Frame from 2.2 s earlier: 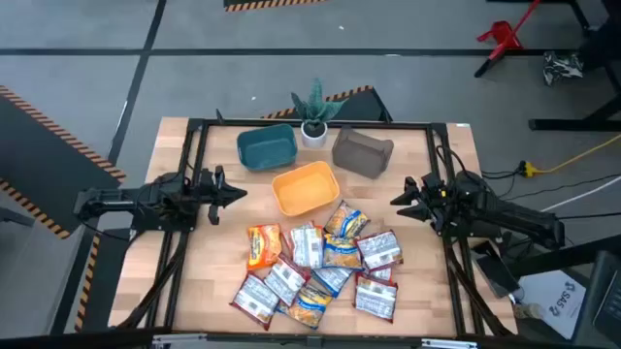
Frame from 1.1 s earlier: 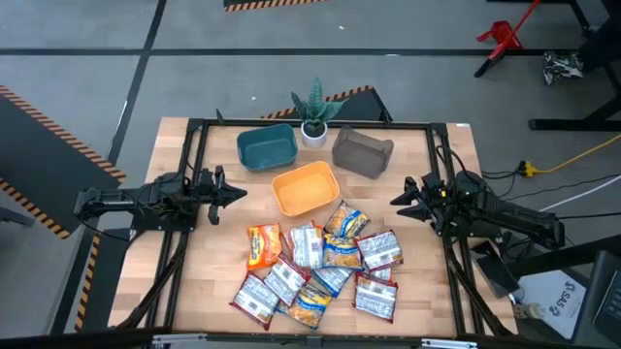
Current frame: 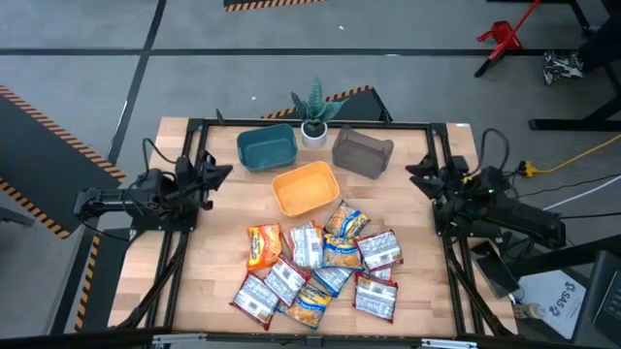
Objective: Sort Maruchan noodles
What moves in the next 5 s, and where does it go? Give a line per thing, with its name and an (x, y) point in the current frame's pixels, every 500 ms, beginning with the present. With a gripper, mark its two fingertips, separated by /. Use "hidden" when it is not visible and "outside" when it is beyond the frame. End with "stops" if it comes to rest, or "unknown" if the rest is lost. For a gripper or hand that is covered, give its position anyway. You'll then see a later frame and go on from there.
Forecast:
robot's left gripper: (233, 167)/(233, 167) (221, 161)/(221, 161) (247, 168)/(247, 168) (304, 200)/(300, 208) (306, 184)/(302, 194) (310, 188)/(306, 197) (312, 187)/(311, 195) stops
robot's right gripper: (408, 177)/(404, 168) (405, 195)/(406, 185) (407, 207)/(408, 199) (404, 217)/(412, 213) (404, 184)/(398, 180) (389, 241)/(390, 230) (394, 244)/(404, 236) (387, 252)/(401, 247) (377, 254)/(389, 246) stops

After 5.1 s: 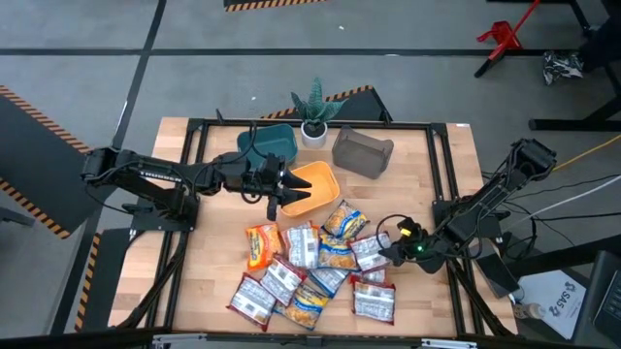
dark red noodle packet: (372, 252) (363, 247) (363, 200) (372, 147) (366, 143) (360, 149) (360, 153) stops
robot's left gripper: (312, 186)/(311, 194) (312, 186)/(311, 194) (312, 186)/(311, 194) (312, 179)/(312, 187) (311, 178)/(312, 186) (311, 177)/(312, 185) (311, 180)/(312, 188) (310, 193)/(309, 201) (310, 190)/(310, 198) (310, 196)/(310, 204) (308, 199)/(309, 207)
robot's right gripper: (379, 253)/(384, 249) (374, 252)/(376, 250) (367, 202)/(371, 200) (379, 138)/(384, 138) (367, 145)/(371, 145) (360, 153)/(368, 153) (367, 144)/(381, 139) (356, 229)/(359, 212) (344, 265)/(343, 245) (332, 258)/(335, 237) (327, 271)/(330, 251)

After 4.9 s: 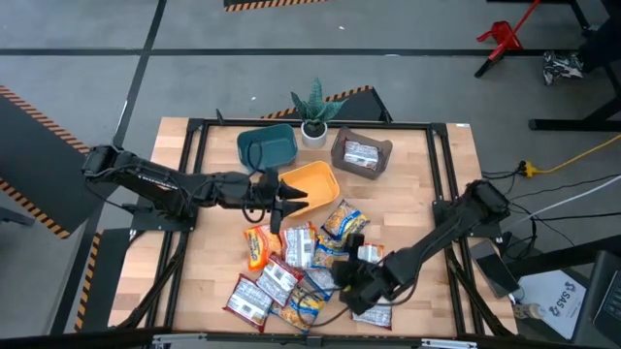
blue noodle packet: (333, 255) (334, 253) (336, 250) (338, 249) (339, 239) (335, 220) (323, 210) (313, 209) (309, 213) stops
robot's left gripper: (308, 196)/(309, 204) (306, 209)/(306, 218) (305, 211)/(305, 220) (304, 212)/(305, 221) (297, 209)/(296, 218) (274, 215)/(270, 224) (273, 210)/(273, 219) (275, 217)/(275, 225) (279, 216)/(279, 233) (283, 221)/(280, 238) (285, 225)/(284, 236)
robot's right gripper: (328, 269)/(331, 249) (319, 276)/(322, 256) (320, 265)/(326, 248) (327, 257)/(328, 253) (327, 244)/(327, 243) (320, 226)/(320, 226) (305, 223)/(305, 223) (299, 218)/(299, 218) (296, 220)/(296, 219) (292, 224)/(292, 224) (293, 216)/(293, 215)

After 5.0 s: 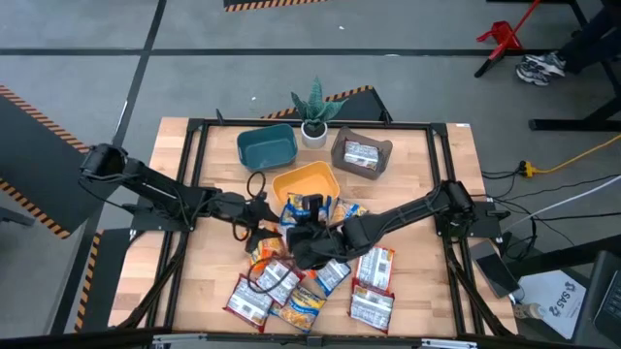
blue noodle packet: (306, 211) (301, 174) (288, 162) (276, 150) (268, 145) (267, 149) stops
robot's left gripper: (285, 225)/(284, 236) (267, 250)/(262, 257) (247, 226)/(238, 233) (246, 220)/(239, 228) (248, 219)/(241, 227) (249, 220)/(243, 228) (250, 220)/(244, 229) (252, 220)/(247, 228) stops
robot's right gripper: (293, 216)/(293, 215) (286, 185)/(286, 184) (264, 157)/(264, 156) (264, 149)/(264, 149) (267, 148)/(267, 146) (268, 149)/(269, 137) (263, 145)/(263, 132) (275, 176)/(274, 161) (295, 235)/(302, 219) (295, 260)/(304, 247) (299, 260)/(308, 247)

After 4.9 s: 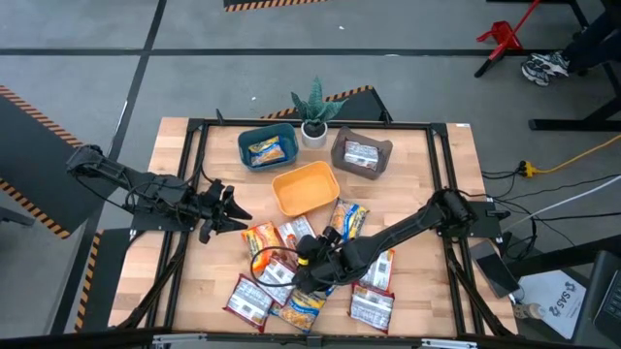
orange noodle packet: (301, 256) (299, 247) (297, 239) (296, 207) (298, 202) (300, 197) stops
robot's right gripper: (298, 261)/(307, 248) (299, 256)/(307, 245) (300, 251)/(301, 249) (297, 208)/(298, 206) (302, 196)/(301, 194) (303, 196)/(301, 192) (305, 197)/(301, 187) (305, 214)/(302, 205) (306, 210)/(306, 209) (304, 202)/(304, 202) (313, 204)/(313, 204)

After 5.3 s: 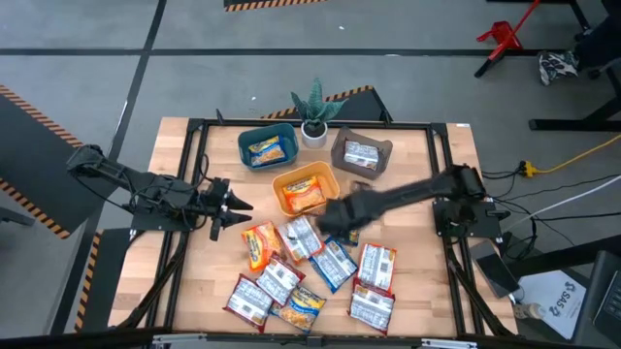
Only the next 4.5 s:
robot's left gripper: (254, 209)/(253, 218) (266, 220)/(264, 229) (322, 255)/(319, 265) (340, 283)/(337, 290) (354, 305)/(352, 310) (361, 306)/(360, 307) (360, 303)/(360, 303) (359, 299)/(359, 299) (351, 295)/(351, 295) (348, 294)/(348, 294)
robot's right gripper: (353, 214)/(353, 214) (387, 262)/(397, 254) (401, 263)/(417, 258) (385, 291)/(397, 282) (390, 301)/(401, 293) (395, 305)/(406, 297) (392, 307)/(403, 300) (392, 309)/(403, 301) (378, 311)/(388, 305) (378, 321)/(389, 317)

